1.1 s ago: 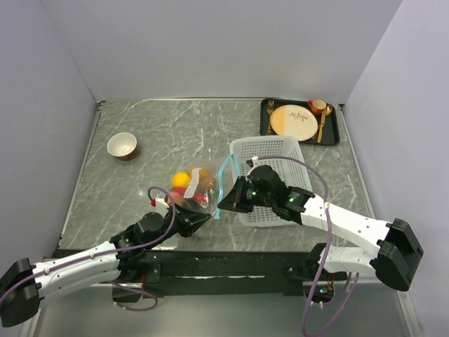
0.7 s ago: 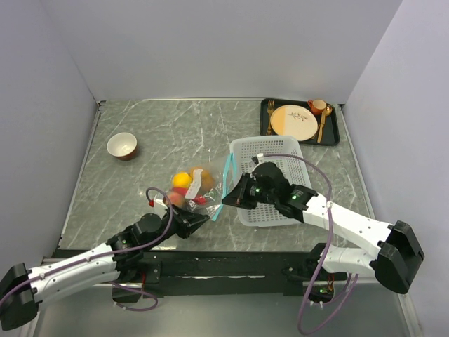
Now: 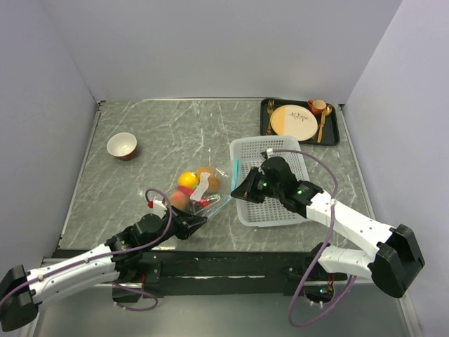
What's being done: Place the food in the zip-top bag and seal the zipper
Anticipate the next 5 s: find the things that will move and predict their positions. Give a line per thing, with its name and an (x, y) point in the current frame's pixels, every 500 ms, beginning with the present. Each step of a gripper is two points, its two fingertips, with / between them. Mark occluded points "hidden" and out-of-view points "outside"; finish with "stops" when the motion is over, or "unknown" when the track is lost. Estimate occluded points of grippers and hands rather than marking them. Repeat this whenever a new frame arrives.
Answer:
robot's right gripper: (233, 193)/(234, 194) (234, 190)/(235, 190) (236, 183)/(237, 183) (239, 174)/(239, 175) (243, 166)/(244, 166) (245, 164)/(245, 165) (244, 164)/(245, 164) (245, 154)/(256, 161) (245, 170)/(255, 177) (232, 180)/(244, 186) (226, 168)/(230, 170)

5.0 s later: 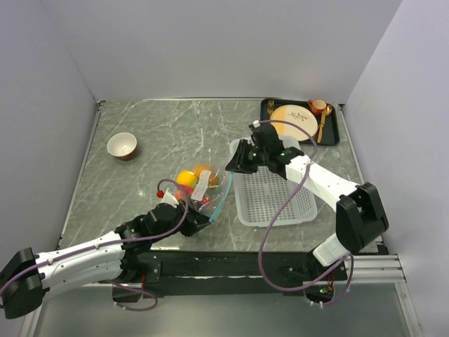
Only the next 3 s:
clear zip-top bag with food: (202, 189) (201, 185) (201, 181) stops
robot's left gripper: (212, 220)/(212, 220) (206, 223)/(213, 215) (186, 221)/(198, 207) (183, 210)/(202, 199) (188, 169)/(214, 165) (172, 152)/(197, 149) (163, 143)/(189, 139)
robot's right gripper: (226, 168)/(230, 170) (222, 161)/(223, 161) (213, 153)/(218, 154) (251, 143)/(268, 147) (272, 157)/(290, 165) (286, 159)/(306, 167) (304, 162)/(325, 173)

